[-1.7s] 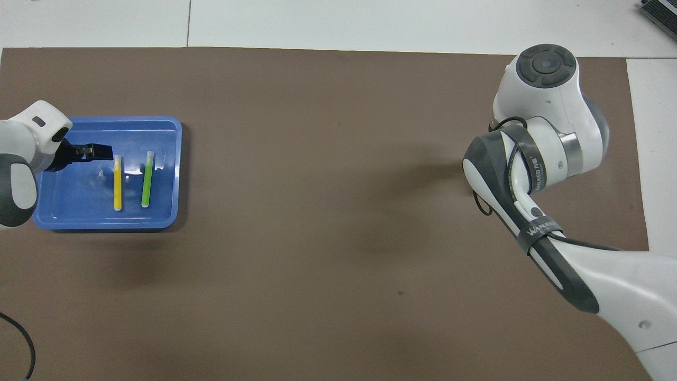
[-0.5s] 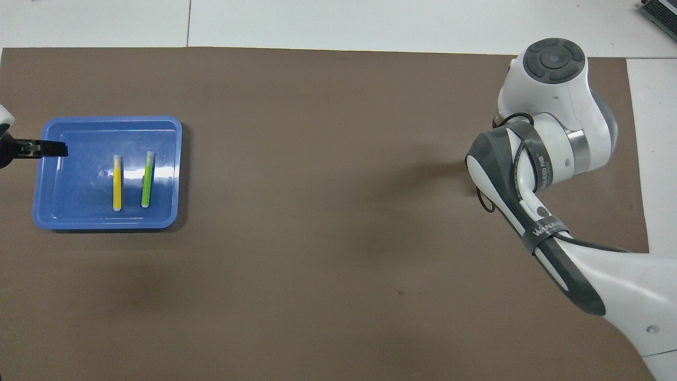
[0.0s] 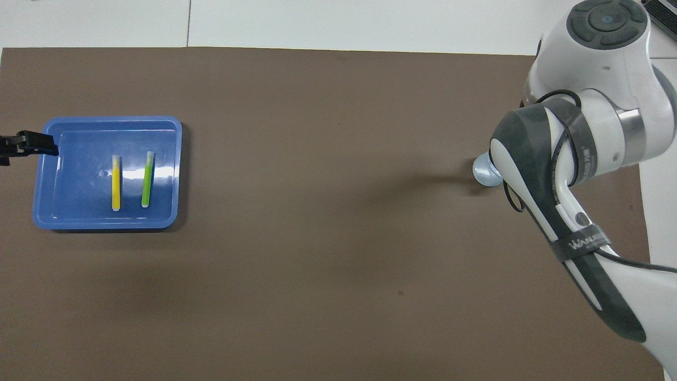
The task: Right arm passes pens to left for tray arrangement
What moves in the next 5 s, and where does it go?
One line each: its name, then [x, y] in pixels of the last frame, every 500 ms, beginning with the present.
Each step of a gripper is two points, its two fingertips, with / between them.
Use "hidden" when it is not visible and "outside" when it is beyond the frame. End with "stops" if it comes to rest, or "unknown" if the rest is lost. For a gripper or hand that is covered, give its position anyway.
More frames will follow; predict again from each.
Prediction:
purple pen: hidden hidden [467, 141] [386, 122] [311, 122] [278, 131] [261, 141] [247, 148] [241, 151] stops
robot's left gripper: [53, 149]/[6, 158] [65, 153]/[26, 176] [89, 149]/[66, 188] [106, 140]/[93, 183] [143, 126]/[138, 173] [156, 112]/[155, 160] [171, 108]/[172, 155] [192, 102]/[195, 150] [212, 100]/[216, 148] [220, 108]/[224, 154] [233, 119]/[236, 158]
robot's right gripper: [528, 133]/[520, 138] [522, 131]/[514, 136] [480, 128]/[471, 129] [395, 112]/[386, 109] [320, 116]/[313, 109] [294, 130]/[288, 122] [276, 142]/[271, 133] [260, 150]/[255, 141] stops

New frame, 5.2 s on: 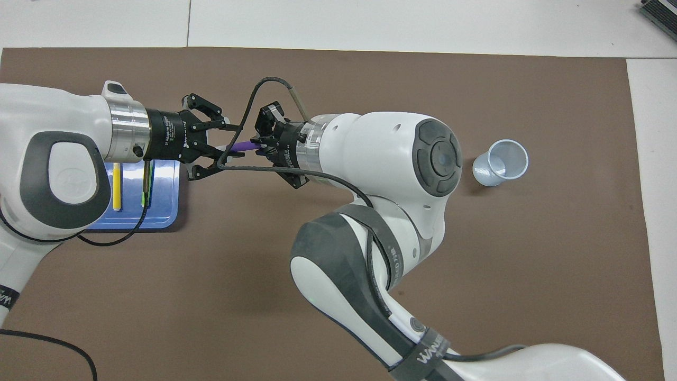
purple pen: [241, 147] [241, 147] [240, 148] [240, 148] [231, 152] [201, 165] [160, 187] [111, 203] [79, 206] [71, 199] [73, 191]
robot's left gripper: [237, 126]/[239, 153] [236, 132]/[237, 154] [236, 139]/[236, 157] [234, 144]/[235, 153] [232, 143]/[233, 152] [198, 156]/[197, 164] [155, 179]/[151, 186] [109, 193]/[102, 197] [83, 195]/[76, 196] [73, 188]/[65, 188] [74, 180]/[67, 180]
robot's right gripper: [259, 149]/[255, 140] [258, 149]/[254, 140] [258, 149]/[254, 140] [258, 150]/[254, 141] [263, 158]/[253, 136] [298, 175]/[275, 129] [373, 180]/[338, 141] [485, 174]/[438, 154] [563, 158]/[511, 153] [597, 155]/[545, 148] [581, 153]/[529, 149]

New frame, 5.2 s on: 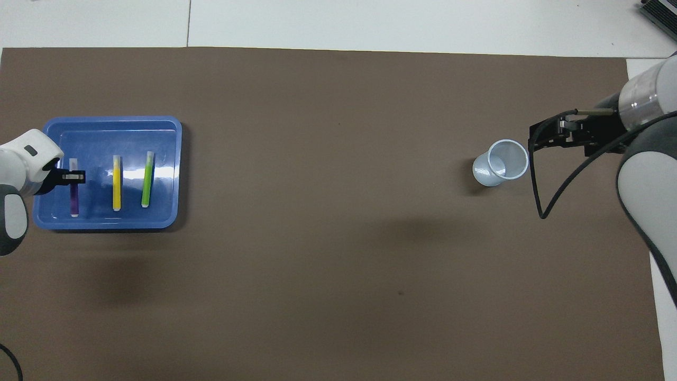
purple pen: [74, 188] [76, 180] [80, 177] [84, 177] stops
robot's left gripper: [77, 178]/[70, 178] [79, 170]/[72, 170] [84, 167]/[77, 167] [86, 166]/[77, 166] [99, 167]/[62, 167] [94, 160]/[55, 160] [84, 145]/[37, 145] [78, 147]/[23, 151] [107, 153]/[46, 164] [76, 179]/[6, 193] [75, 182]/[5, 197]
robot's right gripper: [582, 150]/[530, 146] [601, 146]/[545, 145] [618, 158]/[561, 155] [614, 158]/[558, 156] [607, 159]/[551, 157] [604, 160]/[549, 157] [602, 160]/[547, 157] [595, 160]/[540, 159] stops

